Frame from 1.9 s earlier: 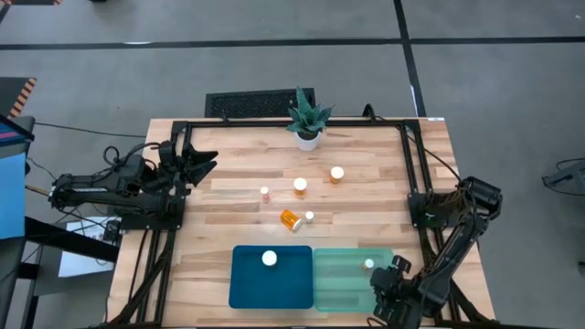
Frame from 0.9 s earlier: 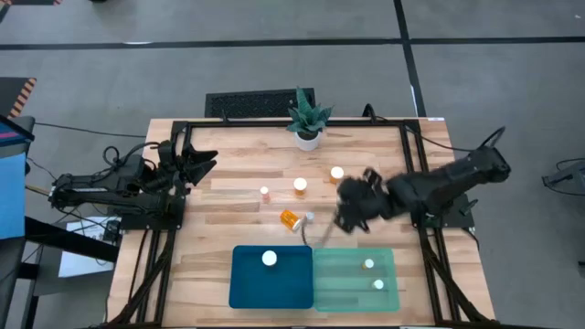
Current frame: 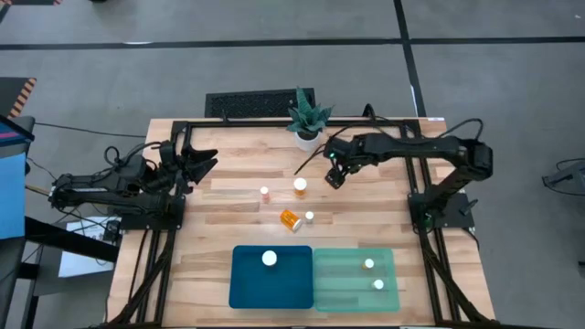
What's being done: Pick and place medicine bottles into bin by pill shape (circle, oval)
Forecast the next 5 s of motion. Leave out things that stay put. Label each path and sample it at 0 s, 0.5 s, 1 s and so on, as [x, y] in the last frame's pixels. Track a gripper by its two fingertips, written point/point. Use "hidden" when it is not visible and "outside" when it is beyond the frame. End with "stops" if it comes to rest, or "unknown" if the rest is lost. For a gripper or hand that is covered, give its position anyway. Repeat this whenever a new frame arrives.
robot's right gripper: [332, 177]/[346, 163] [329, 183]/[341, 168] [330, 182]/[339, 171] [331, 178]/[339, 170] [317, 198]/[323, 187] [293, 245]/[296, 231] [291, 263]/[293, 248] stops

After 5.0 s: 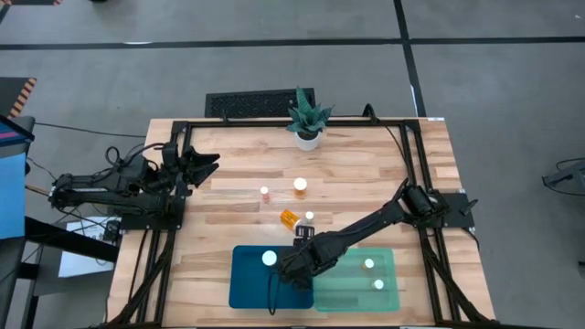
robot's right gripper: [294, 265]/[295, 251] [294, 265]/[295, 250] [294, 266]/[295, 250] [289, 259]/[291, 239] [300, 197]/[303, 178] [302, 185]/[305, 168] [298, 190]/[298, 173] [299, 192]/[301, 170] [300, 193]/[302, 173] [301, 190]/[302, 177] [297, 187]/[298, 175]

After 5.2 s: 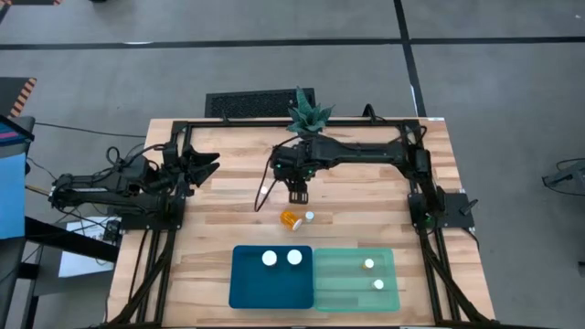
robot's right gripper: [291, 189]/[292, 177] [283, 234]/[283, 219] [292, 274]/[295, 257] [287, 286]/[290, 271] [283, 284]/[285, 269] [284, 283]/[285, 268] [284, 281]/[285, 266] [282, 283]/[283, 266] [283, 284]/[283, 268] [281, 285]/[280, 265] [278, 265]/[279, 243]

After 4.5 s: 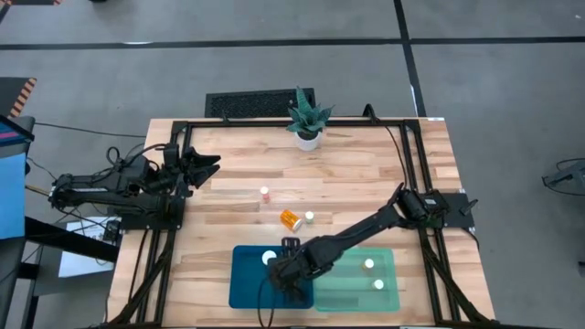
small green pill bottle: [309, 218] hidden hidden hidden hidden hidden hidden hidden hidden hidden [339, 215]
robot's right gripper: [281, 285]/[280, 265] [278, 265]/[279, 243] [311, 214]/[314, 194] [310, 222]/[312, 205] [308, 225]/[309, 208] [306, 223]/[307, 207] [309, 223]/[310, 208] [309, 219]/[310, 212] [309, 219]/[310, 212] [311, 219]/[311, 212] [340, 218]/[342, 211]

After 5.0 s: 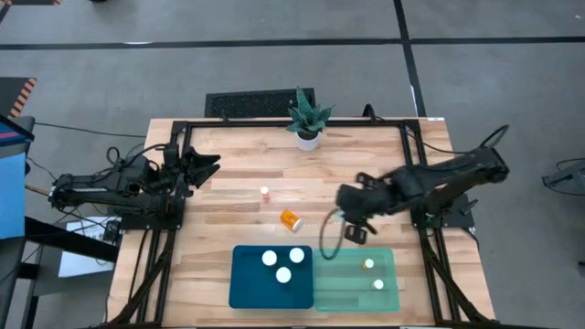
robot's right gripper: [340, 218]/[342, 211] [363, 247]/[366, 240] [361, 275]/[364, 268] [345, 288]/[348, 280] [340, 282]/[343, 274] [340, 281]/[343, 273] [342, 283]/[345, 273] [335, 290]/[341, 274] [334, 294]/[340, 278] [335, 297]/[339, 280] [326, 287]/[331, 267]

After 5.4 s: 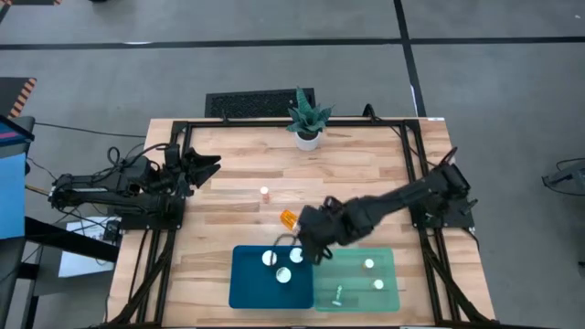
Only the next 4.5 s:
small green pill bottle: [338, 296] [338, 296] [338, 296] hidden hidden hidden hidden [329, 265] [307, 217] [269, 195]
robot's left gripper: [221, 158]/[220, 165] [221, 158]/[220, 165] [221, 159]/[221, 167] [222, 160]/[222, 167] [222, 159]/[222, 166] [221, 159]/[222, 166] [222, 159]/[221, 166] [221, 159]/[221, 166] [225, 168]/[222, 175] [241, 180]/[236, 192]
robot's right gripper: [304, 241]/[313, 223] [312, 256]/[318, 236] [355, 288]/[351, 265] [347, 304]/[335, 287] [348, 303]/[336, 289] [344, 298]/[340, 292] [343, 294]/[340, 288] [338, 264]/[337, 257] [308, 219]/[311, 212] [264, 203]/[266, 197]

